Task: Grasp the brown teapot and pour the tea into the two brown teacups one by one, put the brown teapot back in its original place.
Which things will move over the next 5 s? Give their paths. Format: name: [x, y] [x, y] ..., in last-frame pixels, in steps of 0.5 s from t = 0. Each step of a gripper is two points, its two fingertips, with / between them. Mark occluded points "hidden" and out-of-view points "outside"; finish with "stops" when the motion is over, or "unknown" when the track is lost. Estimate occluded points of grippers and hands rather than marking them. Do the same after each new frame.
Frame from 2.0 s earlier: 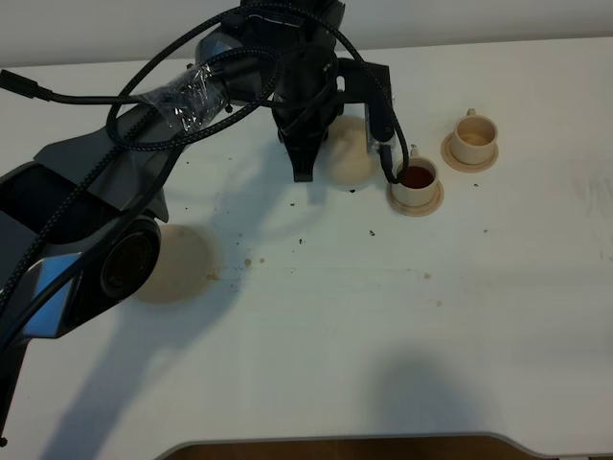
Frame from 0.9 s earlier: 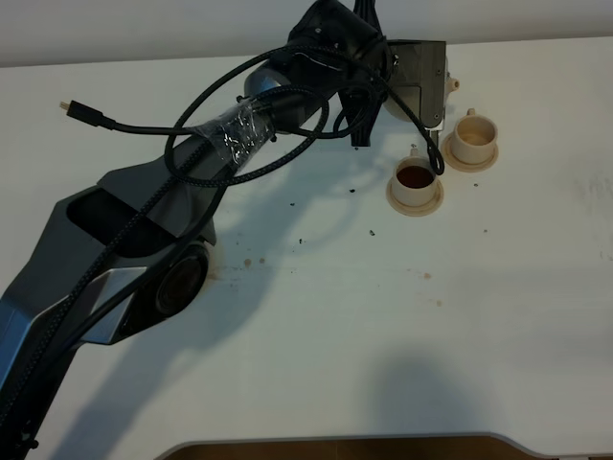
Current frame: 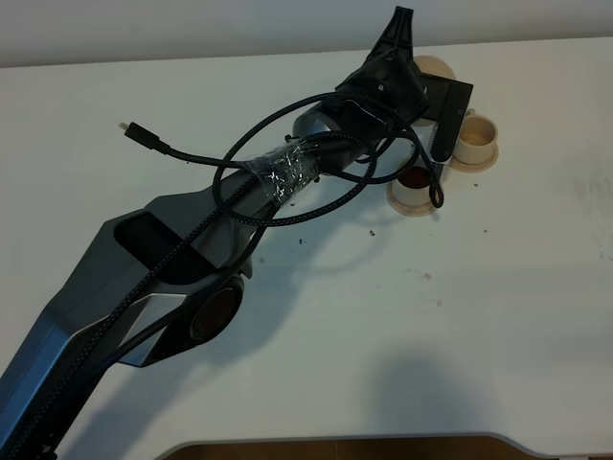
brown teapot: [428, 89] [439, 79] [446, 80] [454, 76] [456, 75] [456, 71] [457, 67] [457, 63] [458, 69] [460, 71] [462, 70]
black robot gripper: [393, 74]/[399, 62] [407, 60]/[416, 50] [417, 57]/[426, 49] [425, 50]/[435, 42] [426, 48]/[437, 40] [425, 43]/[436, 36] [424, 38]/[435, 31] [422, 33]/[434, 26] [425, 38]/[437, 31] [428, 40]/[440, 33] [431, 38]/[442, 31]

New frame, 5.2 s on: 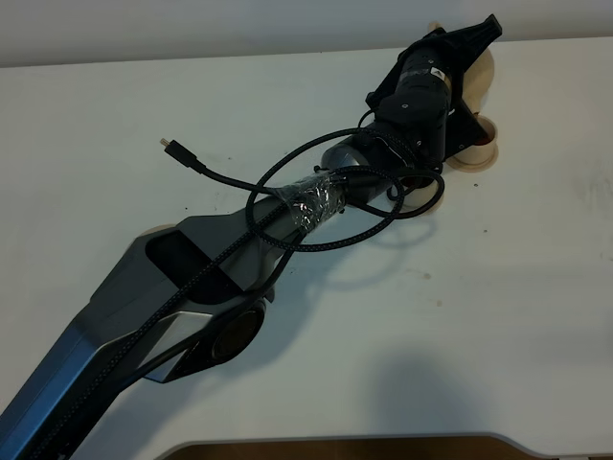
brown teapot: [463, 70] [449, 62] [436, 55] [418, 63] [384, 105] [351, 68] [251, 117] [176, 202] [159, 245] [160, 251] [161, 252]
black robot gripper: [431, 37]/[443, 31] [415, 39]/[425, 30] [400, 41]/[407, 30] [379, 62]/[383, 49] [348, 122]/[343, 109] [316, 95]/[308, 84] [221, 156]/[210, 147] [152, 248]/[140, 242] [143, 292]/[129, 288] [149, 299]/[135, 296] [150, 299]/[137, 296]

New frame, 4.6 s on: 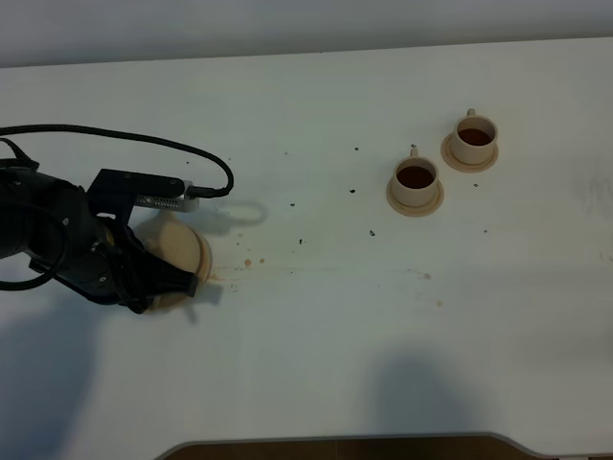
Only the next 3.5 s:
black robot gripper: [150, 299]/[137, 296] [149, 301]/[136, 297] [113, 349]/[112, 309] [76, 398]/[88, 322] [40, 447]/[64, 334] outside outside outside

